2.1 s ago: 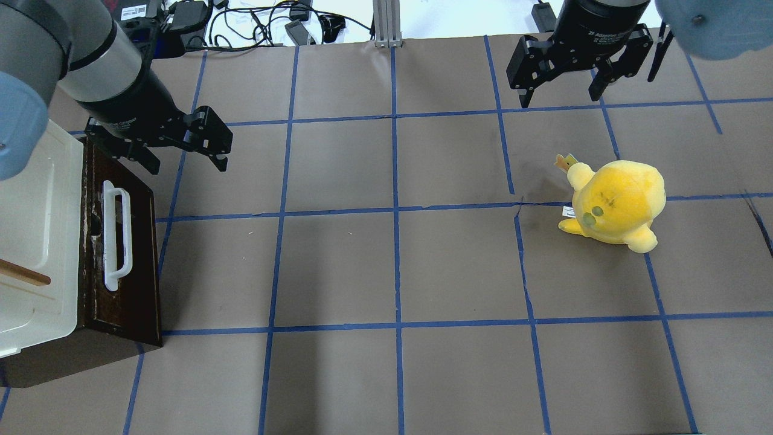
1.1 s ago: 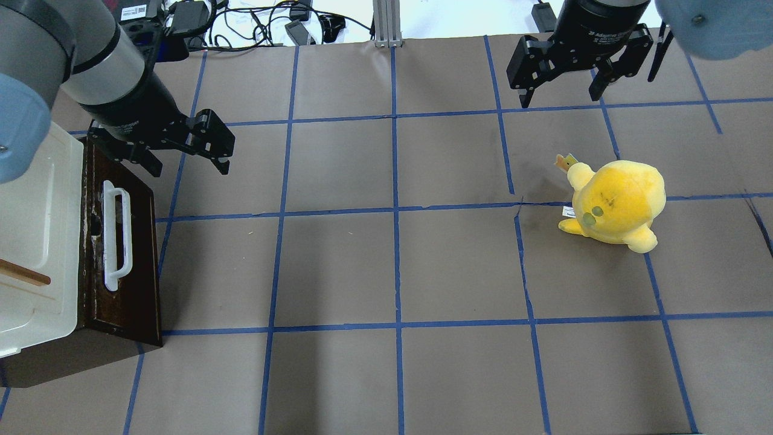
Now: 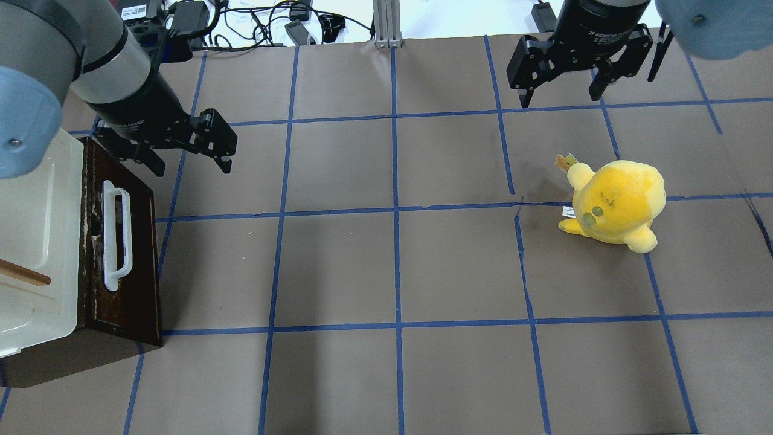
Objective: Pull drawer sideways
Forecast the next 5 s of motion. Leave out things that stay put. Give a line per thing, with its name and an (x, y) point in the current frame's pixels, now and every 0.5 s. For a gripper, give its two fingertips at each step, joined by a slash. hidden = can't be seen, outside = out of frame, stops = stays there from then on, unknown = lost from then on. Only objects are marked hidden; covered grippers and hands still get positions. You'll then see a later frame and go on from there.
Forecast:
robot's left gripper: (168, 171)/(228, 168) (178, 176)/(238, 171) (177, 182)/(238, 179) (173, 196)/(231, 194) (167, 210)/(222, 209) (144, 207)/(198, 212) (133, 201)/(185, 211) (127, 205)/(170, 213) (119, 209)/(163, 214) (113, 213)/(160, 216) (113, 218)/(160, 219)

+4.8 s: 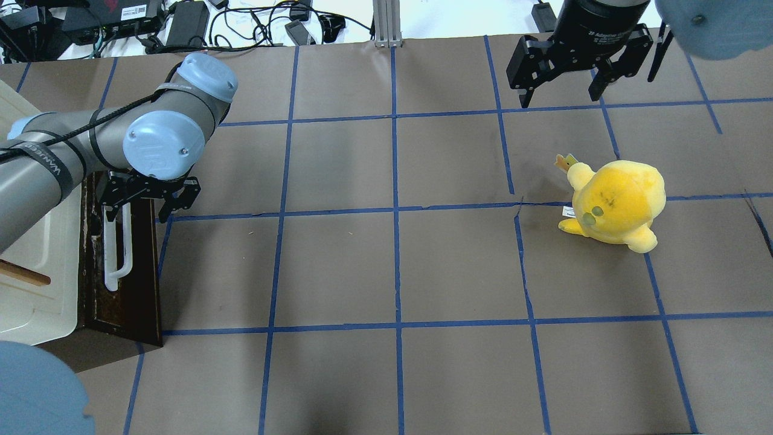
robot's left gripper: (113, 217)/(160, 219) (116, 220)/(159, 221) (117, 223)/(156, 224) (119, 226)/(152, 227) (118, 228)/(151, 229) (119, 228)/(149, 229) (121, 228)/(147, 230) (121, 229)/(144, 230) (122, 228)/(139, 229) (123, 229)/(135, 229) (123, 228)/(133, 229)

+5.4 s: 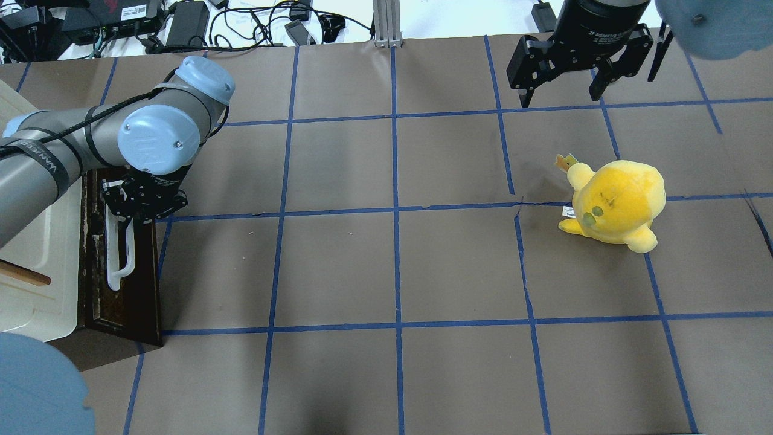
wooden drawer with white handle: (69, 249) (71, 249) (74, 248) (78, 247) (82, 246) (87, 245) (94, 243) (102, 241) (107, 240) (112, 239) (115, 238)
robot's left gripper: (124, 228)/(133, 229) (126, 229)/(136, 230) (129, 229)/(138, 229) (133, 226)/(142, 227) (136, 223)/(145, 224) (142, 223)/(151, 224) (151, 222)/(160, 223) (160, 218)/(169, 219) (166, 216)/(174, 217) (170, 215)/(178, 216) (175, 214)/(183, 215)

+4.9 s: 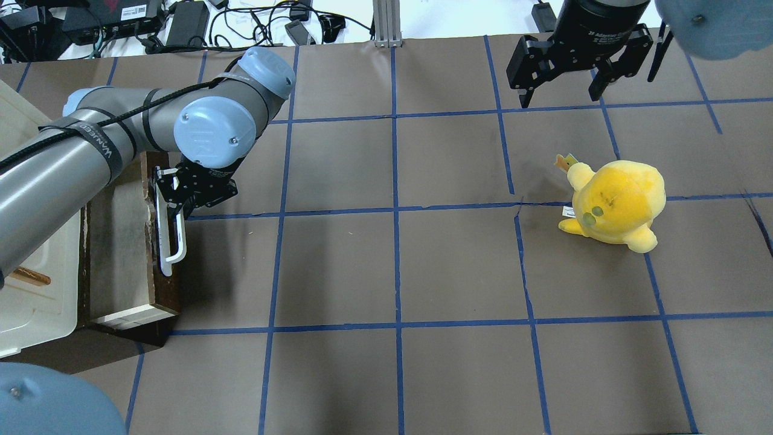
wooden drawer with white handle: (115, 238) (120, 237) (128, 234) (136, 232) (144, 231) stops
robot's left gripper: (173, 214)/(182, 215) (179, 212)/(188, 212) (187, 209)/(196, 210) (196, 207)/(204, 208) (205, 206)/(213, 206) (198, 201)/(224, 204) (192, 176)/(245, 181) (213, 157)/(271, 154) (248, 160)/(307, 151) (220, 135)/(280, 133) (179, 130)/(241, 133)

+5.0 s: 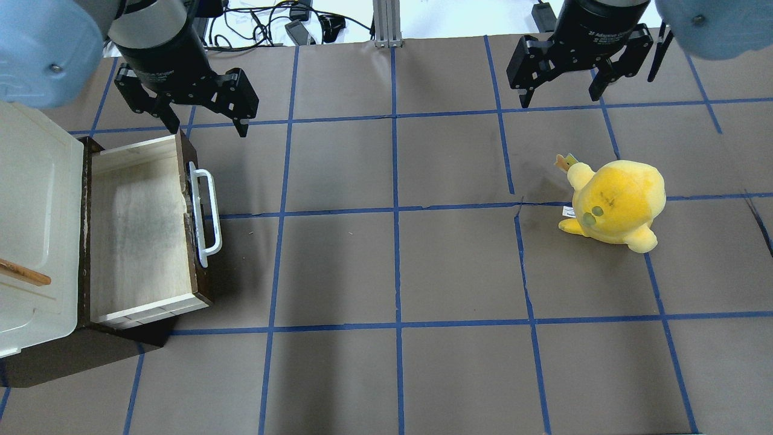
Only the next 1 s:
robot's left gripper: (180, 130)/(242, 133) (163, 148)/(226, 150) (155, 152)/(217, 154)

